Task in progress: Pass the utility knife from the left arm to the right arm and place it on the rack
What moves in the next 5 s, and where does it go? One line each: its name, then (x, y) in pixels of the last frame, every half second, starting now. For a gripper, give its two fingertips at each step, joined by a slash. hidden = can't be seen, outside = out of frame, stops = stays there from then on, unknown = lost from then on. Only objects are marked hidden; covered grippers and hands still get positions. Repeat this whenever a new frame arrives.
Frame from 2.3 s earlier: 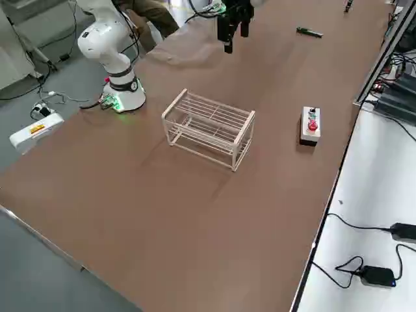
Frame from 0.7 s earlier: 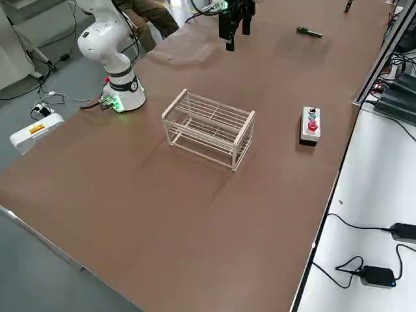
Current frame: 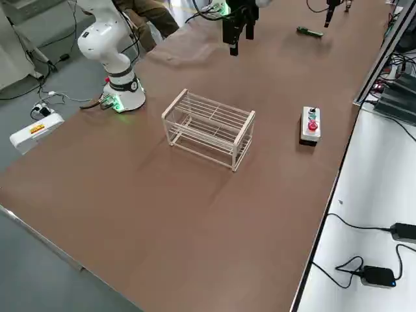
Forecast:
green utility knife: (309, 33) (309, 33) (309, 33) (309, 33) (309, 33) (309, 33) (315, 24) (315, 19) (314, 15) (312, 11) hidden
right gripper: (326, 27)/(329, 19) (321, 32)/(325, 23) (317, 37)/(321, 28) (315, 38)/(319, 30) (316, 37)/(318, 31) (316, 36)/(317, 32) (322, 27)/(323, 24) (323, 22)/(324, 19) (321, 19)/(323, 16) (320, 16)/(321, 12) outside

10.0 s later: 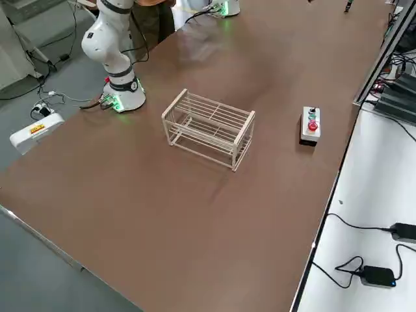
green utility knife: (309, 0) (306, 16) (284, 45) (252, 77) (228, 100) (224, 105) (223, 106) (222, 108) (221, 110) (221, 113) (220, 113)
left gripper: outside (299, 14)/(302, 10) (275, 39)/(279, 36) (242, 71)/(246, 68) (219, 94)/(223, 91) (215, 100)/(220, 97) (213, 103)/(218, 99) (212, 106)/(216, 102) (210, 110)/(214, 106) (209, 115)/(214, 108) (207, 116)/(217, 105)

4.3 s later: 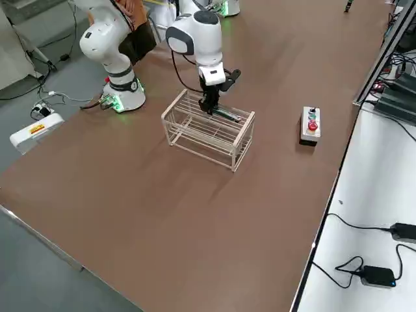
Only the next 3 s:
left gripper: (210, 114)/(213, 110) (208, 116)/(216, 106) (206, 118)/(218, 103) (214, 94)/(228, 79) (223, 70)/(237, 55) (231, 45)/(247, 31) (233, 55)/(251, 39)

